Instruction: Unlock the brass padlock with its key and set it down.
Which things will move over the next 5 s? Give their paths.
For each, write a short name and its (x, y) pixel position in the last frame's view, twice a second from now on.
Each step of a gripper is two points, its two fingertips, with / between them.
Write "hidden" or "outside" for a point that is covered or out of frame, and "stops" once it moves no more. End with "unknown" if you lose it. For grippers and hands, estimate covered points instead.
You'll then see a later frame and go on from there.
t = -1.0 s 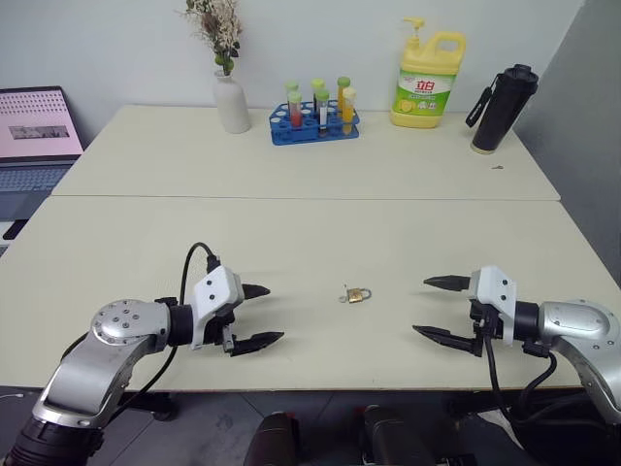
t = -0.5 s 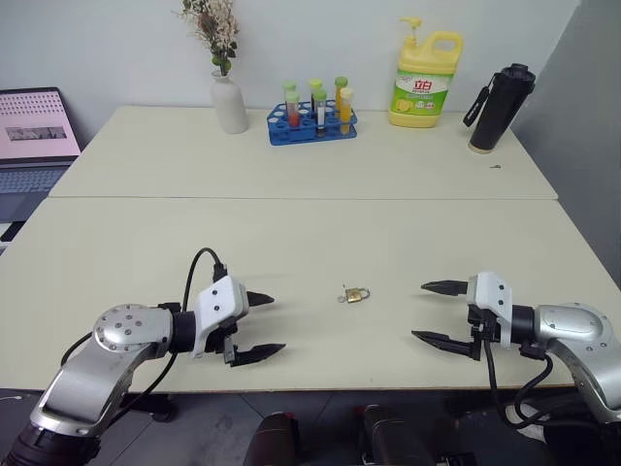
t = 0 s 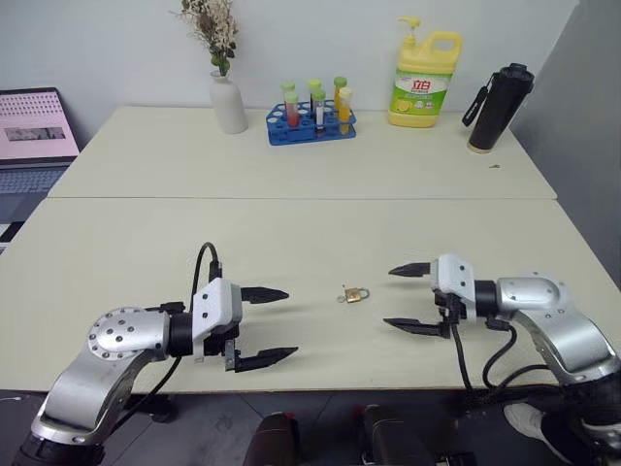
brass padlock: (358, 294) (358, 294) (359, 294) (363, 285) (372, 264) (376, 247) (372, 248) stops
small silver key: (344, 298) (344, 298) (345, 297) (349, 286) (356, 262) (359, 244) (354, 245) (354, 245) (354, 243) (352, 242) hidden
left gripper: (289, 295)/(299, 348) (286, 299)/(295, 352) (286, 300)/(294, 352) (296, 283)/(307, 330) (322, 251)/(336, 289) (345, 227)/(361, 259) (352, 237)/(358, 250) (356, 243)/(357, 246) (353, 236)/(356, 246) (349, 226)/(355, 248) (357, 232)/(362, 248)
right gripper: (388, 273)/(382, 319) (348, 273)/(349, 316) (349, 281)/(350, 310) (351, 278)/(352, 292) (359, 253)/(359, 269) (364, 234)/(362, 249) (359, 235)/(358, 251) (358, 235)/(356, 250) (358, 233)/(356, 249) (356, 231)/(355, 249) (353, 231)/(353, 251)

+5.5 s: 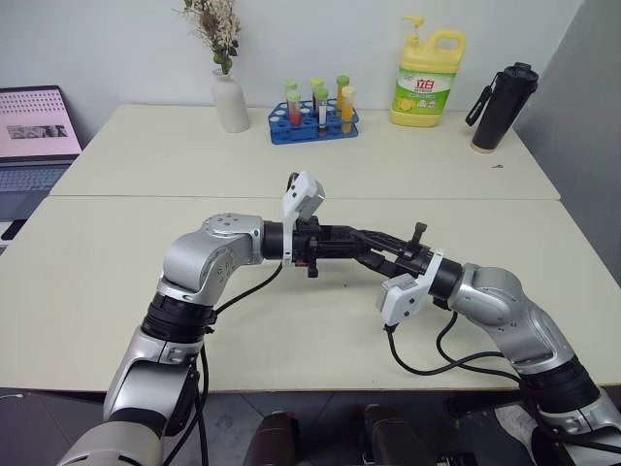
brass padlock: (369, 246) (370, 244) (368, 249) (366, 254) (365, 260) (364, 266) (363, 271) (366, 282) (369, 293) (365, 300) (361, 302)
left gripper: (365, 237)/(369, 249) (367, 238)/(370, 246) (366, 244)/(371, 253) (364, 250)/(368, 260) (365, 254)/(369, 264) (365, 257)/(369, 268) (365, 262)/(369, 273) (367, 273)/(372, 283) (369, 285)/(374, 293) (366, 279)/(374, 289) (340, 234)/(356, 261)
right gripper: (350, 231)/(350, 253) (353, 229)/(352, 254) (401, 243)/(384, 297) (378, 247)/(377, 253) (374, 253)/(373, 258) (371, 264)/(370, 268) (371, 271)/(370, 279) (379, 277)/(375, 298) (387, 282)/(379, 318) (394, 285)/(383, 328) (402, 282)/(390, 325)

